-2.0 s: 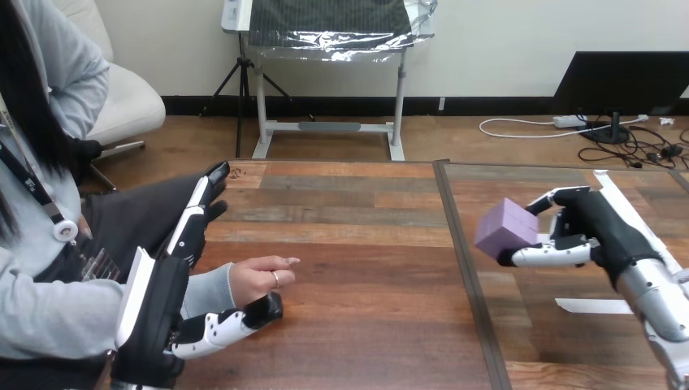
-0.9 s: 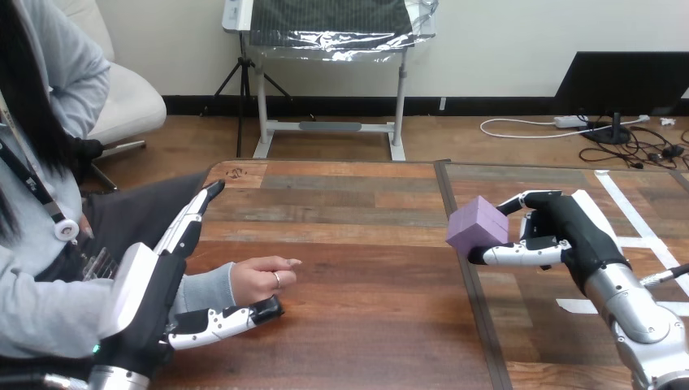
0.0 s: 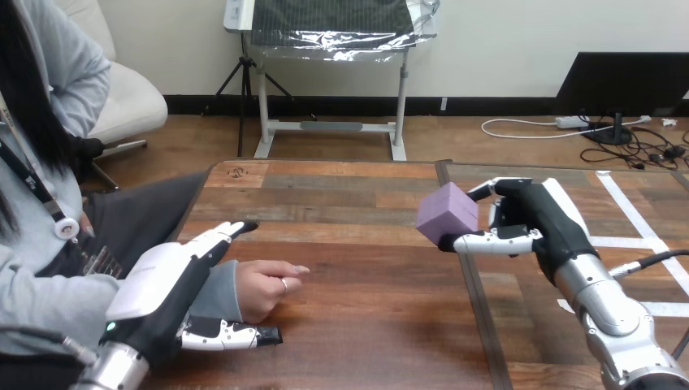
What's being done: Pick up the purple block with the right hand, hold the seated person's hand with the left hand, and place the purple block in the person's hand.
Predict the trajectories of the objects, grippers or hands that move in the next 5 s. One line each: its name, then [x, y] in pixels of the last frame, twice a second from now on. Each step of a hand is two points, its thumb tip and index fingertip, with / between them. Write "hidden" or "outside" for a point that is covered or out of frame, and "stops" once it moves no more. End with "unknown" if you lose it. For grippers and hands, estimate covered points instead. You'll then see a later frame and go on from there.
purple block: [447, 215] [442, 215] [441, 217] [439, 213] [437, 209] [437, 209] [439, 214] [440, 218] [440, 219] [438, 220] [435, 231]
left robot hand: [280, 335]/[256, 225] [258, 342]/[256, 245] [244, 346]/[249, 262] [230, 336]/[240, 262] [216, 327]/[231, 262] [207, 321]/[223, 263] [205, 320]/[214, 266] [204, 320]/[209, 267] [206, 320]/[210, 266] stops
right robot hand: [439, 243]/[464, 198] [435, 245]/[459, 198] [434, 246]/[458, 199] [432, 242]/[455, 195] [431, 238]/[453, 190] [430, 238]/[453, 190] [433, 244]/[454, 196] [434, 248]/[455, 199] [433, 249]/[455, 199] [432, 250]/[453, 200] [430, 260]/[450, 211]
human hand: [308, 269]/[298, 280] [313, 276]/[301, 285] [317, 279]/[304, 288] [318, 282]/[305, 290] [320, 284]/[306, 293] [320, 284]/[307, 293] [318, 279]/[306, 289] [316, 274]/[307, 285] [314, 268]/[309, 281] [311, 261]/[327, 292] [310, 256]/[340, 305]

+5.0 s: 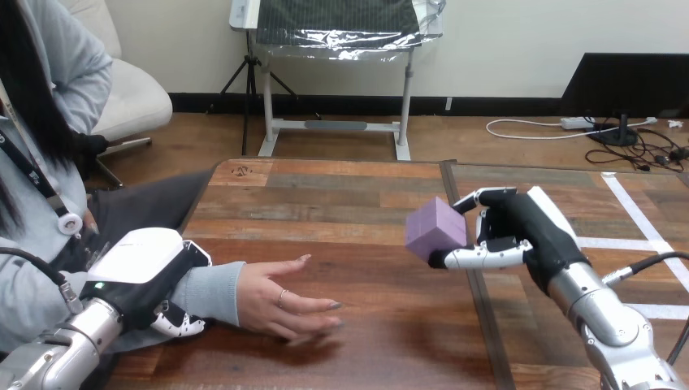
purple block: [435, 231] [426, 247] [417, 259] [408, 267] [398, 275] [390, 281] [378, 279] [365, 268] [357, 257] stops
left robot hand: [209, 323]/[212, 267] [221, 324]/[221, 266] [230, 329]/[231, 261] [239, 327]/[242, 257] [245, 325]/[249, 254] [250, 324]/[254, 252] [253, 324]/[258, 252] [257, 324]/[260, 251] stops
right robot hand: [430, 260]/[450, 211] [421, 274]/[443, 227] [413, 286]/[433, 239] [405, 293]/[423, 247] [396, 302]/[412, 254] [389, 308]/[403, 259] [380, 307]/[390, 255] [368, 296]/[375, 244] [360, 287]/[365, 233] [357, 285]/[360, 230] [356, 286]/[360, 231]
human hand: [310, 256]/[340, 305] [318, 264]/[352, 308] [327, 275]/[365, 306] [334, 278]/[379, 295] [341, 279]/[390, 288] [348, 277]/[397, 280] [351, 274]/[399, 274] [346, 264]/[394, 259] [340, 250]/[383, 241] [337, 245]/[373, 236] [336, 245]/[369, 238]

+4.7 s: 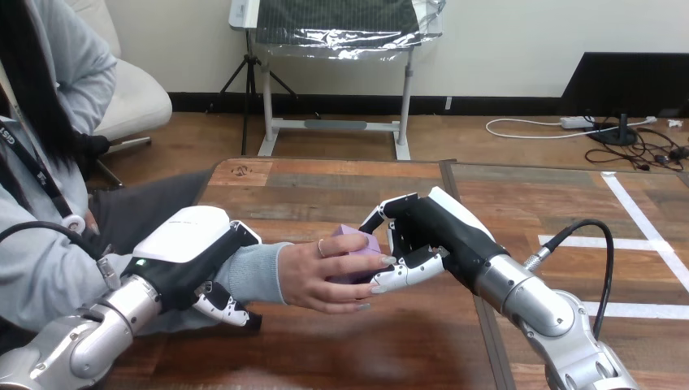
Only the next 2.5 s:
purple block: [353, 255] [353, 255] [353, 254] [355, 248] [355, 234] [351, 222]
left robot hand: [261, 322]/[262, 247] [261, 321]/[262, 246] [262, 320]/[263, 245] [266, 315]/[273, 240] [276, 302]/[290, 216] [281, 292]/[292, 190]
right robot hand: [356, 285]/[360, 231] [356, 286]/[360, 231] [356, 286]/[360, 229] [355, 282]/[363, 225] [354, 270]/[368, 212] [355, 262]/[371, 198]
human hand: [336, 245]/[369, 238] [336, 245]/[368, 238] [336, 243]/[368, 237] [336, 238]/[368, 232] [333, 224]/[365, 218] [328, 213]/[362, 205]

